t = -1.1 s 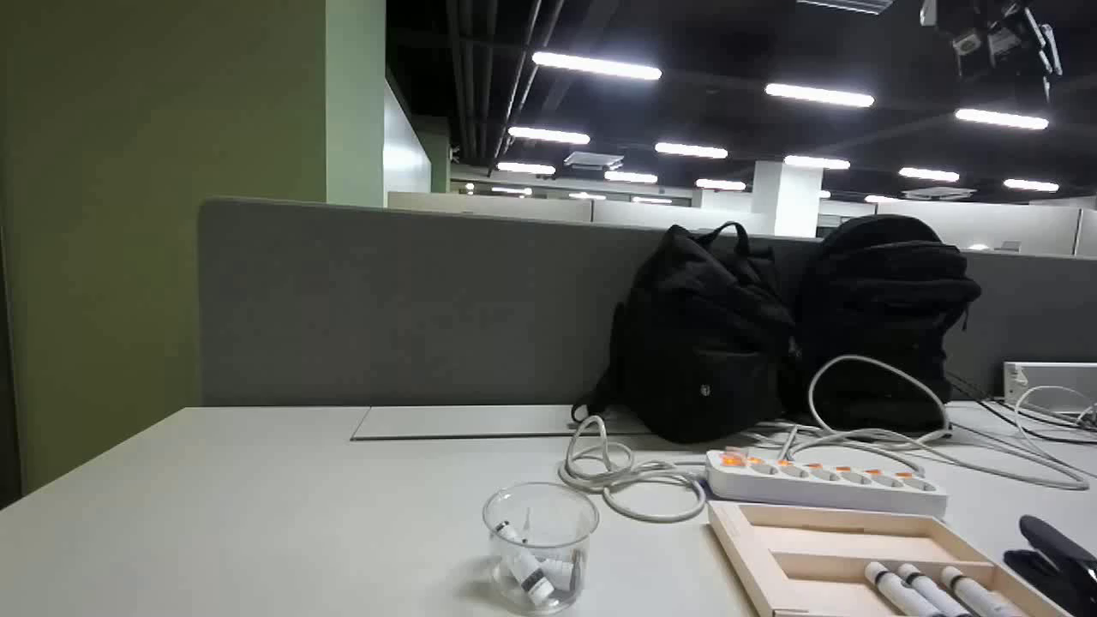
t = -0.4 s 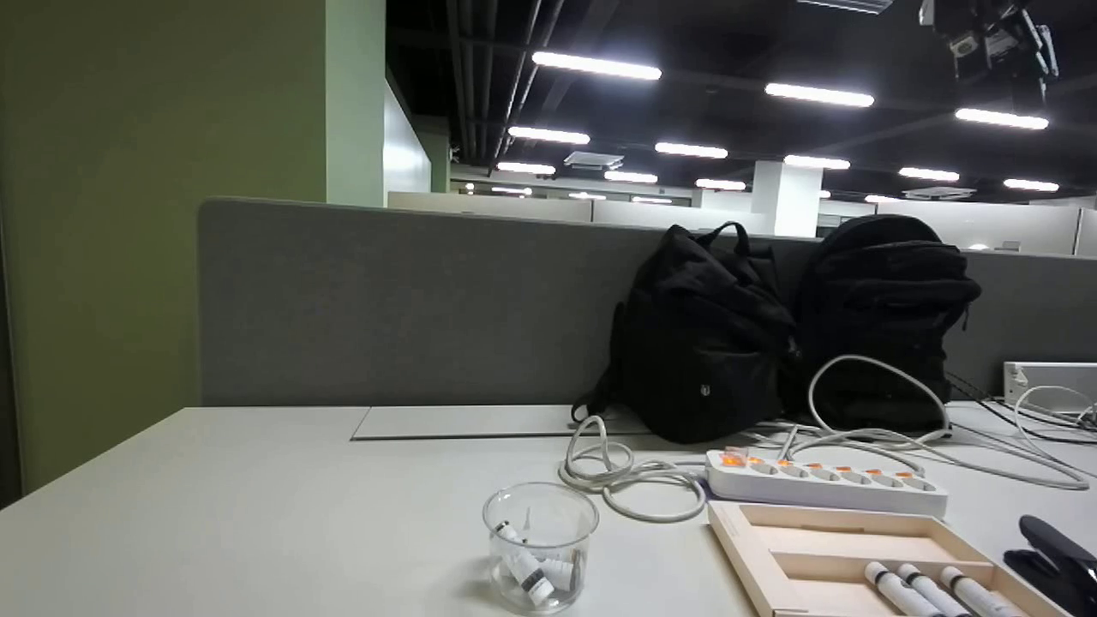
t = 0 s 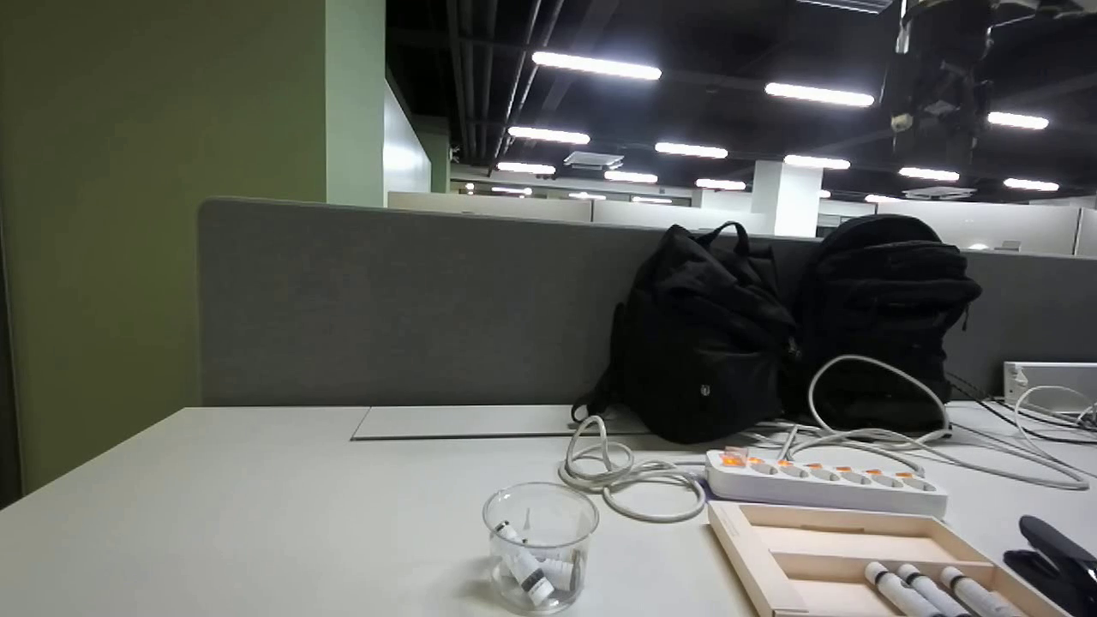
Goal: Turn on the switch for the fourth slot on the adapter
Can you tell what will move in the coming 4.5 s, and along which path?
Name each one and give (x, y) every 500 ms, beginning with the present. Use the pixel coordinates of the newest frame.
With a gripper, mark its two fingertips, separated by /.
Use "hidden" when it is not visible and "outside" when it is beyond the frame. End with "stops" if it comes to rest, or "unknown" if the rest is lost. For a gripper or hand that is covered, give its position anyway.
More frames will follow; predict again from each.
gripper: (953, 169)/(907, 155) (873, 266)/(850, 266) (831, 334)/(830, 334) (829, 337)/(828, 337) (812, 411)/(812, 411) (823, 457)/(822, 457) stops

